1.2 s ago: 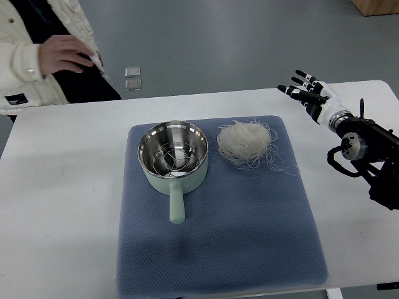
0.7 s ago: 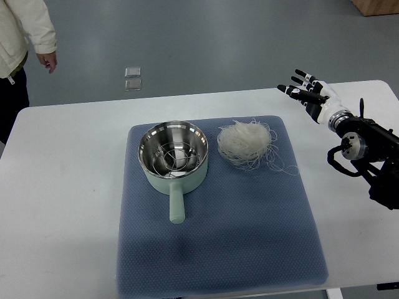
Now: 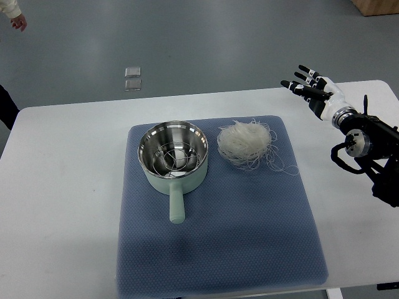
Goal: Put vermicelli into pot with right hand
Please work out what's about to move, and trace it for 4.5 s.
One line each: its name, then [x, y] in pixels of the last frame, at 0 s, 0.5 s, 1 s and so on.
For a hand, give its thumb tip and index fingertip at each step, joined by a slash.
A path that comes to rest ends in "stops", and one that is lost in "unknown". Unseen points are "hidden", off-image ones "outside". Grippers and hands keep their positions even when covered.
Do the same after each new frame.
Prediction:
white vermicelli bundle: [245, 143] [245, 143] [245, 143] [245, 143] [245, 142] [227, 113] [183, 83] [171, 133] [177, 149] [176, 149]
black and white robot hand: [281, 83]/[299, 67] [272, 84]/[285, 64] [263, 124]/[254, 93] [259, 151]/[236, 116] [259, 148]/[240, 120] [239, 110]/[229, 82] [194, 77]/[187, 43] [186, 107]/[165, 66] [232, 83]/[228, 44] [272, 67]/[287, 45]
human hand: [16, 28]/[22, 31] outside outside outside outside outside outside outside outside [12, 11]/[14, 13]

